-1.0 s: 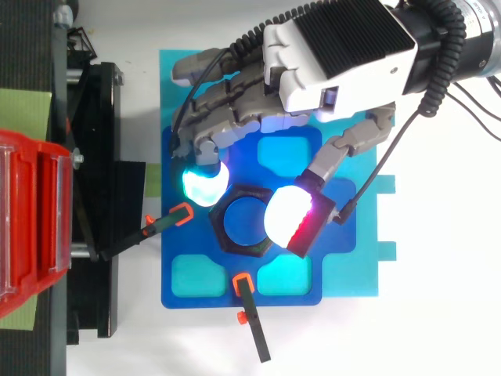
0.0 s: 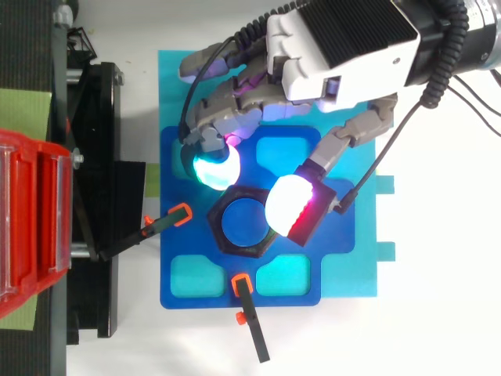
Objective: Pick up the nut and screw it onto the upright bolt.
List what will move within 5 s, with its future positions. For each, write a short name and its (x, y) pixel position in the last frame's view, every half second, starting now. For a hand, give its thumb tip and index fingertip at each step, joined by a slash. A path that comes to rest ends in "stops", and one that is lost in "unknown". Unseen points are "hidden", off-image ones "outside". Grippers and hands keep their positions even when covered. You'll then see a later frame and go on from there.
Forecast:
five-fingered robot hand: (283, 213)/(218, 174) (284, 216)/(217, 176) (287, 218)/(216, 179) (291, 218)/(214, 177) (295, 220)/(209, 174) (306, 223)/(208, 172) (312, 221)/(214, 163) (317, 221)/(218, 156) (337, 220)/(228, 148) (373, 189)/(244, 96) (395, 169)/(287, 73)

